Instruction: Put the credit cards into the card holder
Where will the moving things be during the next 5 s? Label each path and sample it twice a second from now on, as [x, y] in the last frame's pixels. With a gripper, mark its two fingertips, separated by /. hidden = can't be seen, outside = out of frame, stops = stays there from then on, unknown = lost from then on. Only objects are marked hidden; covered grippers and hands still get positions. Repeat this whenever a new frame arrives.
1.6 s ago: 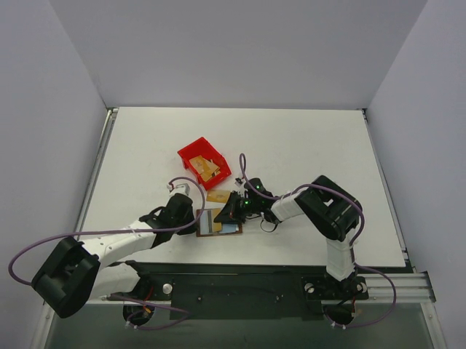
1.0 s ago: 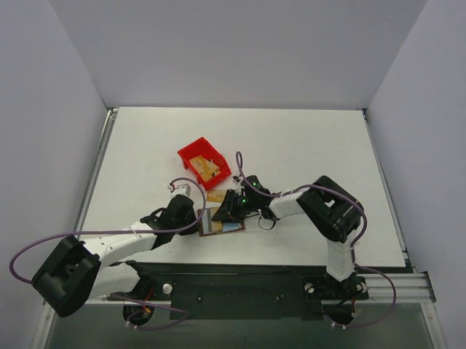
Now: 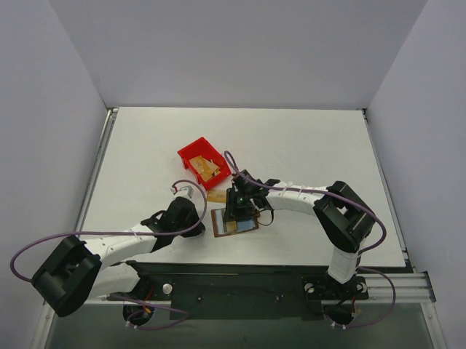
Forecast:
robot's left gripper: [203, 228]/[204, 228] [208, 225]/[209, 225] [211, 225]/[212, 225] [212, 226]/[212, 225] [212, 226]/[213, 225] [210, 227]/[210, 227] [214, 209]/[217, 209] [216, 224]/[219, 224] stops
robot's right gripper: [225, 220]/[231, 221] [222, 224]/[228, 223] [221, 224]/[229, 223] [225, 221]/[234, 218] [228, 219]/[236, 216] [239, 214]/[240, 214] [234, 217]/[236, 217] [239, 214]/[241, 214] [238, 217]/[238, 217] [234, 220]/[234, 220] [233, 221]/[233, 221]

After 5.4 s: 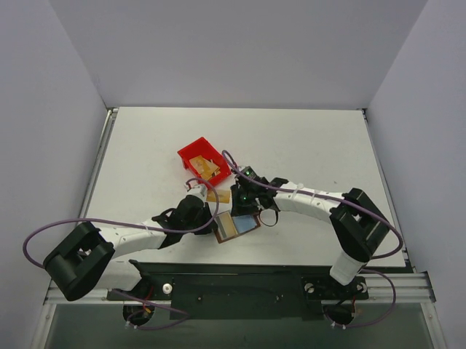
gold credit card: [218, 196] [218, 196] [218, 196] [217, 198] [215, 205] [214, 216] [211, 222] stops
robot's left gripper: [215, 226]/[218, 226] [214, 207]/[218, 206] [201, 207]/[206, 206] [198, 208]/[203, 207] [194, 212]/[198, 211] [192, 215]/[197, 214] stops
robot's right gripper: [233, 214]/[233, 214] [234, 198]/[238, 197] [229, 190]/[233, 189] [221, 186]/[224, 185] [209, 199]/[211, 198] [208, 208]/[210, 208] [214, 215]/[216, 214] [218, 219]/[221, 218] [232, 208]/[234, 208] [247, 213]/[250, 212] [232, 198]/[236, 197]

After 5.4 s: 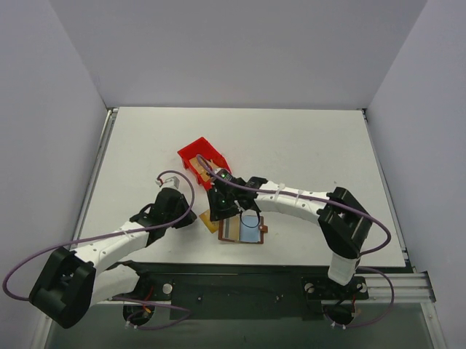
gold credit card: [210, 221] [210, 221] [211, 221] [211, 221] [211, 221] [210, 222] [207, 226] [203, 230] [201, 232] [202, 239] [202, 249]
robot's left gripper: [192, 218]/[196, 216] [191, 218]/[196, 217] [191, 218]/[195, 217] [191, 218]/[195, 217] [190, 218]/[194, 216] [189, 218]/[194, 216] [189, 220]/[193, 218] [188, 223]/[193, 221] [190, 222]/[194, 220] [191, 227]/[195, 226] [196, 237]/[200, 236]
robot's right gripper: [212, 219]/[215, 218] [209, 225]/[211, 224] [216, 224]/[218, 223] [218, 222]/[221, 221] [218, 209]/[220, 209] [211, 213]/[214, 212] [208, 220]/[211, 219] [205, 227]/[208, 226] [204, 230]/[206, 229] [204, 234]/[207, 233] [205, 246]/[207, 244]

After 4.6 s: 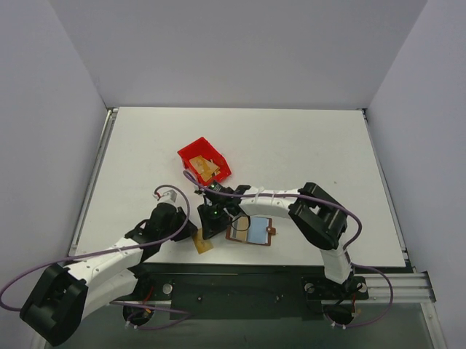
gold credit card: [202, 241] [202, 252] [202, 254] [200, 255] stops
robot's left gripper: [193, 230]/[197, 228] [195, 239]/[199, 237] [194, 241]/[198, 239] [193, 242]/[197, 240] [194, 241]/[198, 240] [194, 242]/[198, 240] stops
robot's right gripper: [205, 238]/[207, 237] [206, 248]/[208, 247] [206, 254]/[209, 253] [205, 259]/[208, 258] [203, 265]/[205, 264] [213, 261]/[215, 260] [206, 265]/[210, 264] [207, 268]/[212, 267] [203, 268]/[208, 268] stops

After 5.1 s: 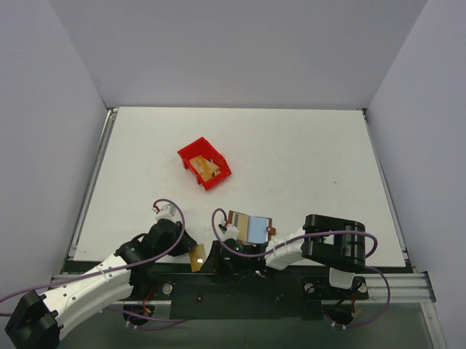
gold credit card: [198, 257] [197, 256] [202, 247] [208, 233] [216, 210] [227, 183] [222, 184] [219, 185] [221, 192] [225, 199] [231, 202]
robot's left gripper: [192, 245]/[196, 243] [191, 244]/[195, 242] [189, 239]/[197, 236] [187, 223]/[199, 218] [185, 189]/[199, 184] [203, 183]/[211, 181] [207, 182]/[213, 182] [213, 181]/[214, 181] [214, 183]/[214, 183] [224, 197]/[224, 197] [231, 201]/[231, 201]
robot's right gripper: [203, 268]/[205, 268] [205, 265]/[205, 265] [207, 255]/[207, 255] [214, 245]/[214, 245] [220, 210]/[220, 210] [235, 194]/[235, 194] [227, 198]/[227, 198] [226, 199]/[226, 199] [234, 204]/[238, 202] [243, 207]/[249, 203] [241, 208]/[246, 204]

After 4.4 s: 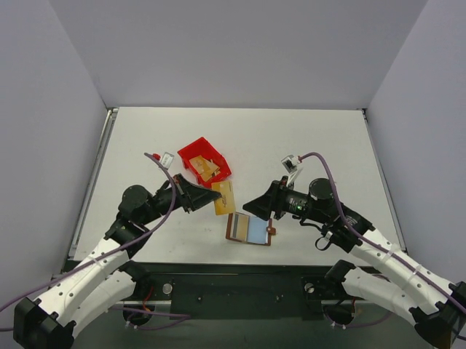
gold credit card: [224, 198] [230, 201] [236, 204] [237, 204] [237, 205] [239, 206] [251, 204] [262, 207] [263, 217] [265, 226] [268, 227]
robot's left gripper: [220, 193]/[220, 193] [230, 201]/[230, 201] [233, 199]/[233, 199] [234, 198]/[234, 198] [234, 199]/[234, 199] [234, 201]/[234, 201] [229, 199]/[234, 200] [224, 202]/[233, 203] [244, 226]/[244, 226] [250, 225]/[250, 225] [249, 226]/[249, 226]
robot's right gripper: [244, 205]/[250, 202] [242, 209]/[247, 205] [239, 207]/[242, 204] [238, 206]/[239, 205] [238, 206]/[239, 205] [238, 206]/[238, 206] [247, 200]/[247, 200] [262, 208]/[262, 208] [263, 217]/[263, 217] [265, 227]/[265, 227] [269, 227]/[269, 227]

